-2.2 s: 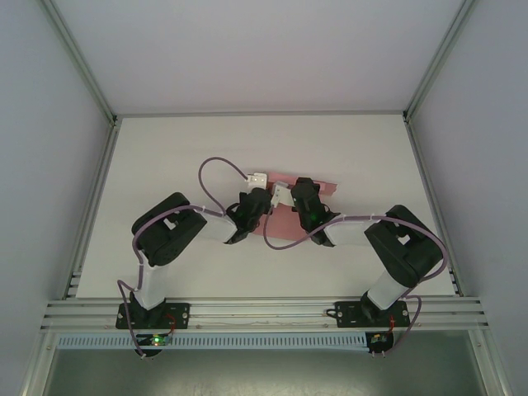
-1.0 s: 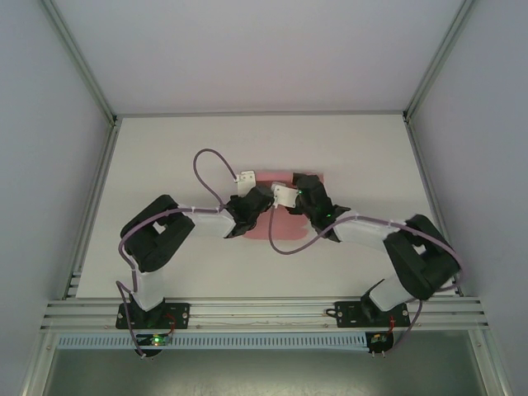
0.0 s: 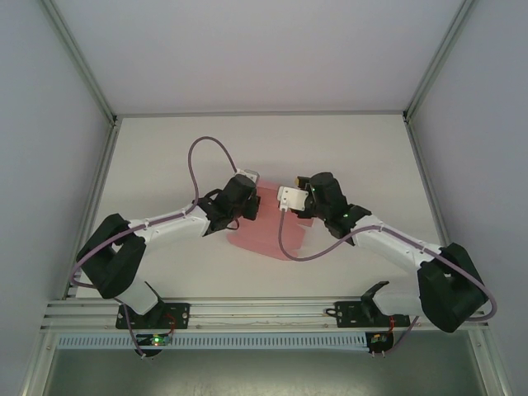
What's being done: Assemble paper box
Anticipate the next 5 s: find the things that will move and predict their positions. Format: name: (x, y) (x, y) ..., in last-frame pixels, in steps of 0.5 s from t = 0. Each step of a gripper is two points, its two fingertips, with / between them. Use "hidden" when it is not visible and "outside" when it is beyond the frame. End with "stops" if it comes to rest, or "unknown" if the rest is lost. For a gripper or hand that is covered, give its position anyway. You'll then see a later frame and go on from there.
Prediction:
pink paper box: (272, 216) (266, 219) (260, 219) (260, 220) (261, 222) (260, 223) (256, 224) (255, 223) (254, 221) (254, 213) (257, 203)
robot's left gripper: (253, 197)/(253, 197) (245, 197)/(245, 197) (238, 191)/(238, 191) (231, 200)/(231, 200) (237, 203)/(238, 203) (240, 201)/(240, 201) (235, 203)/(235, 203) (236, 205)/(236, 205) (240, 208)/(240, 208) (238, 203)/(238, 203) (230, 191)/(230, 191)
robot's right gripper: (291, 197)/(295, 183) (287, 194)/(287, 194) (284, 191)/(284, 191) (284, 193)/(286, 188) (286, 192)/(303, 162) (299, 188)/(322, 162) (286, 201)/(304, 174) (278, 197)/(295, 169) (272, 192)/(294, 167) (274, 179)/(302, 160) (303, 187)/(332, 175)

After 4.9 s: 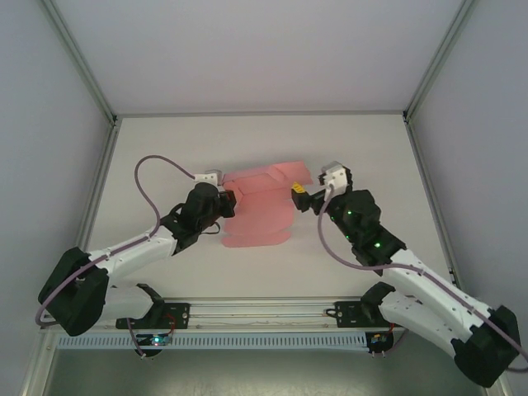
pink paper box: (258, 202) (254, 205) (256, 209) (256, 209) (259, 213) (259, 210) (259, 209) (258, 210) (258, 211) (259, 209) (262, 205)
robot's right gripper: (296, 182)/(326, 168) (305, 200)/(332, 191) (299, 199)/(324, 189) (294, 197)/(319, 187) (284, 198)/(307, 187) (280, 193)/(306, 183) (288, 190)/(316, 178) (309, 189)/(334, 175) (299, 187)/(307, 181) (292, 186)/(293, 186) (288, 177)/(288, 177)

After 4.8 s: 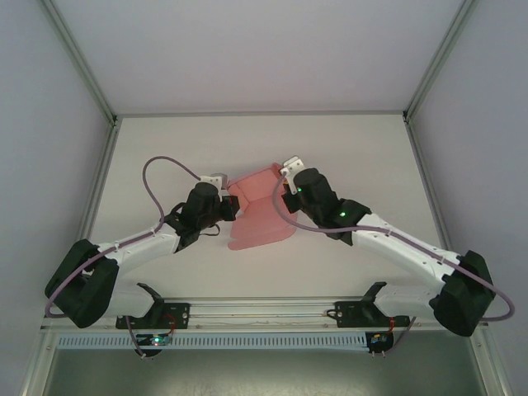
robot's right gripper: (288, 181)/(289, 181) (286, 174)/(286, 174) (285, 171)/(285, 171) (274, 181)/(279, 178) (275, 189)/(286, 181) (293, 182)/(301, 178) (301, 185)/(304, 183) (306, 181)/(313, 178) (337, 171)/(353, 168) (313, 186)/(328, 179) (291, 199)/(302, 188)

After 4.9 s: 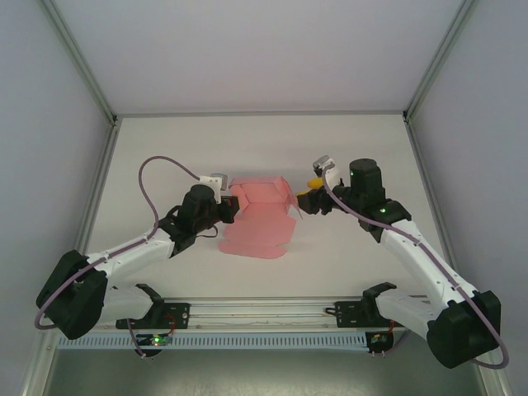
pink paper box: (259, 215) (254, 219) (253, 220) (253, 220) (255, 216) (256, 215) (248, 225) (250, 223) (256, 220) (259, 216) (260, 212)
robot's left gripper: (238, 197)/(238, 197) (238, 199)/(238, 199) (238, 198)/(238, 198) (239, 198)/(239, 199) (233, 202)/(233, 202) (233, 204)/(234, 204) (230, 211)/(231, 211) (233, 208)/(233, 208) (234, 206)/(234, 206) (237, 206)/(237, 206) (235, 201)/(235, 201)
robot's right gripper: (295, 195)/(306, 185) (283, 210)/(292, 197) (281, 216)/(290, 201) (277, 216)/(287, 200) (275, 201)/(290, 190) (271, 199)/(284, 190) (267, 215)/(275, 207) (267, 213)/(276, 204) (267, 212)/(277, 204) (268, 198)/(275, 194) (276, 198)/(289, 191)

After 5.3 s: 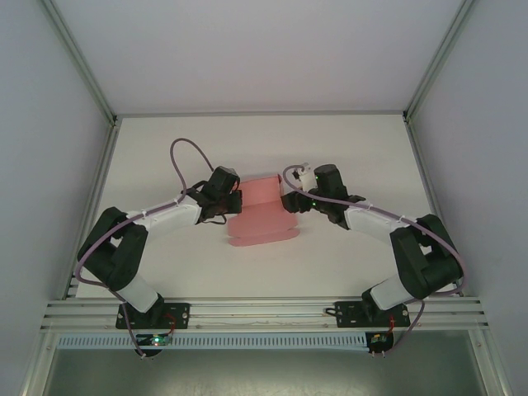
robot's left gripper: (237, 200)/(237, 200) (237, 199)/(237, 199) (236, 197)/(237, 197) (237, 196)/(237, 196) (231, 194)/(231, 194) (233, 189)/(233, 189) (234, 197)/(234, 197) (231, 197)/(231, 197) (224, 200)/(224, 200) stops
robot's right gripper: (282, 197)/(296, 190) (273, 200)/(283, 193) (269, 192)/(276, 188) (272, 182)/(275, 181) (281, 182)/(281, 182) (287, 176)/(287, 176) (281, 187)/(288, 186) (275, 187)/(291, 182) (269, 189)/(283, 181) (287, 187)/(299, 182) (277, 186)/(282, 182)

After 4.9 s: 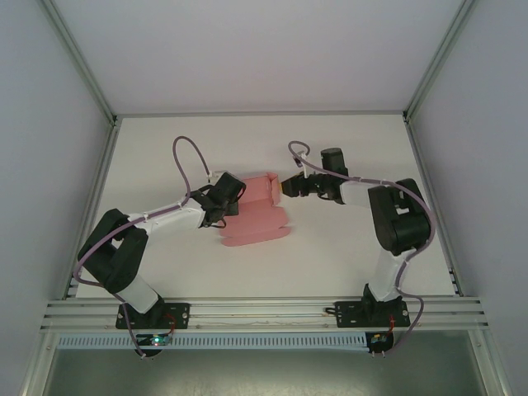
pink paper box: (253, 209) (252, 209) (253, 205) (254, 200) (276, 185) (273, 193) (270, 196) (269, 198) (269, 201) (260, 201) (263, 201)
robot's left gripper: (225, 200)/(225, 200) (226, 199)/(226, 199) (226, 198)/(226, 198) (228, 197)/(229, 197) (223, 207)/(223, 207) (215, 200)/(226, 198) (216, 204)/(231, 203) (225, 196)/(236, 199) (233, 189)/(240, 191) (230, 182)/(241, 184) (235, 183)/(246, 185)
robot's right gripper: (279, 185)/(286, 181) (272, 192)/(275, 188) (261, 190)/(267, 186) (269, 178)/(269, 178) (310, 164)/(310, 164) (291, 176)/(291, 176) (286, 172)/(286, 172) (279, 179)/(279, 179) (281, 182)/(281, 182) stops

